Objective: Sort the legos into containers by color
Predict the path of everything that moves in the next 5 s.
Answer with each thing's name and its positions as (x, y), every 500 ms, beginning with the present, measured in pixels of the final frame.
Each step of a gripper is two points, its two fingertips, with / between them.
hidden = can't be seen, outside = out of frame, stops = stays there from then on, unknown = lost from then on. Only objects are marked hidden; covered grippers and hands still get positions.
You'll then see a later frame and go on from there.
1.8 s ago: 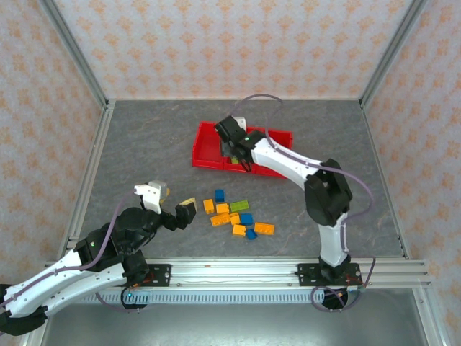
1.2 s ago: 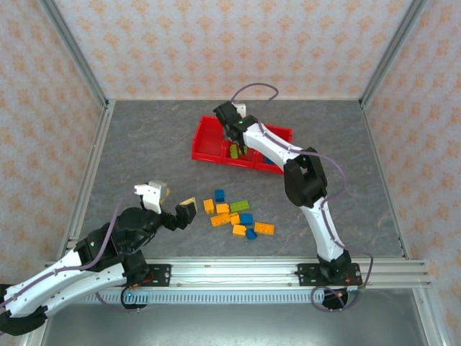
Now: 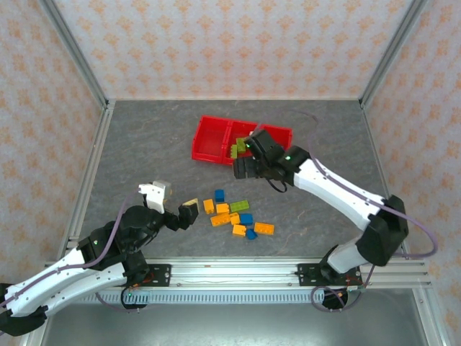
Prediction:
long orange brick: (264, 228) (264, 228) (264, 228) (264, 228) (264, 228) (264, 228) hidden hidden hidden (223, 137) (215, 121)
robot's right gripper: (240, 168)/(264, 164) (269, 208)/(286, 184) (272, 237)/(276, 210) (269, 239)/(272, 212) (266, 241)/(268, 215) (262, 239)/(263, 215) (261, 233)/(261, 218) (262, 229)/(262, 222) (247, 202)/(249, 195) (215, 135)/(221, 132) (206, 118)/(212, 117)

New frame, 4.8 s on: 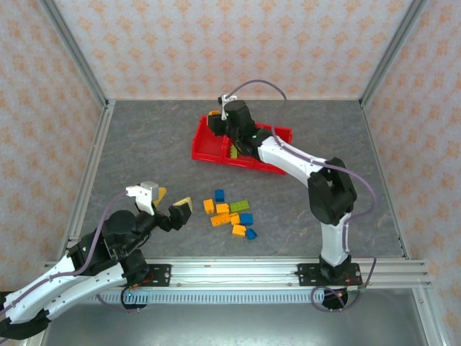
long orange brick: (215, 115) (214, 130) (214, 139) stops
robot's left gripper: (166, 189)/(190, 198) (167, 189)/(191, 198) (168, 190)/(192, 199) (168, 190)/(192, 199) (168, 190)/(192, 199) (168, 190)/(192, 199) (169, 190)/(192, 199) (168, 190)/(192, 199) (170, 190)/(194, 199) (185, 197)/(208, 209) (188, 197)/(210, 211)
robot's right gripper: (211, 118)/(216, 118) (205, 124)/(213, 124) (205, 129)/(220, 129) (217, 124)/(239, 127) (217, 167)/(241, 167) (218, 189)/(235, 188) (212, 192)/(228, 190) (216, 194)/(228, 193) (223, 188)/(229, 187) (259, 150)/(266, 150) (269, 137)/(275, 139)

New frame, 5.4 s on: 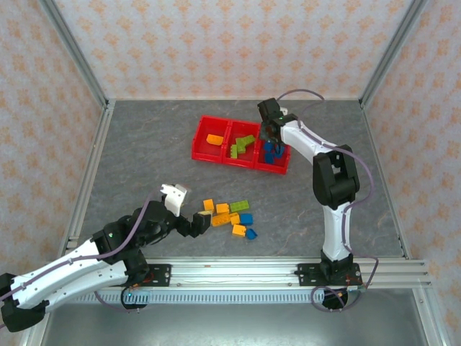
robot's right gripper: (266, 135)/(279, 137) (260, 137)/(282, 143) (243, 171)/(267, 172) (243, 208)/(265, 208) (239, 219)/(260, 218) (246, 217)/(264, 215) (245, 216)/(262, 214) (249, 215)/(259, 214) (241, 174)/(251, 173) (271, 146)/(281, 146) (270, 149)/(280, 148)

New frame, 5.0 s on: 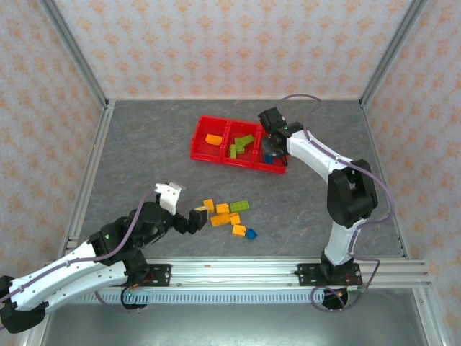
robot's right gripper: (270, 149)/(280, 148) (267, 152)/(284, 150) (255, 156)/(280, 155) (242, 227)/(263, 214) (247, 243)/(266, 230) (249, 237)/(262, 229) (250, 233)/(259, 227) (250, 221)/(255, 219) (260, 181)/(265, 181) (269, 147)/(274, 147) (266, 144)/(271, 144)

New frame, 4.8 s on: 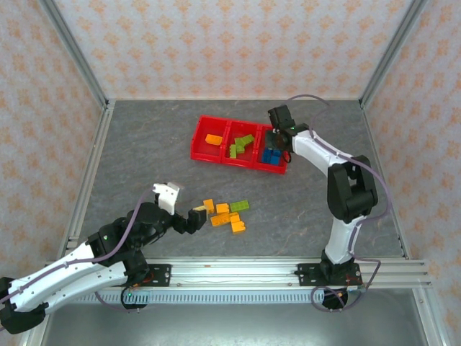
long green brick: (239, 206) (239, 206) (239, 206) (239, 206) (239, 206) (239, 206) (239, 206) (239, 206) (240, 204) (241, 184) (229, 140)
robot's right gripper: (271, 142)/(276, 143) (259, 141)/(275, 143) (265, 147)/(286, 152) (242, 178)/(262, 170) (256, 195)/(269, 170) (253, 210)/(255, 185) (246, 211)/(245, 191) (241, 209)/(239, 197) (241, 207)/(241, 201) (238, 186)/(241, 180) (229, 144)/(234, 142)

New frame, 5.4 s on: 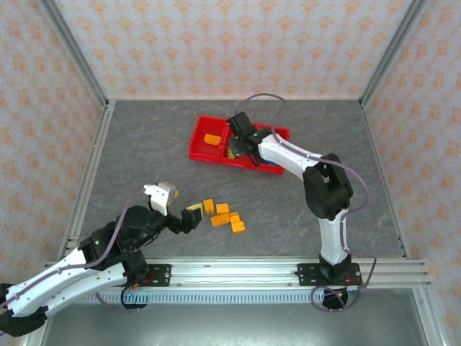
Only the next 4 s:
robot's left gripper: (178, 192)/(201, 204) (179, 193)/(202, 205) (180, 193)/(204, 205) (180, 193)/(203, 204) (164, 189)/(187, 195) (136, 194)/(151, 192) (130, 201)/(148, 197) (133, 201)/(153, 197) (137, 199)/(158, 196)
robot's right gripper: (237, 145)/(243, 144) (235, 148)/(246, 146) (235, 138)/(252, 138) (219, 171)/(244, 171) (201, 201)/(224, 196) (194, 206)/(212, 200) (203, 207)/(218, 201) (205, 205)/(212, 202) (204, 171)/(211, 169)

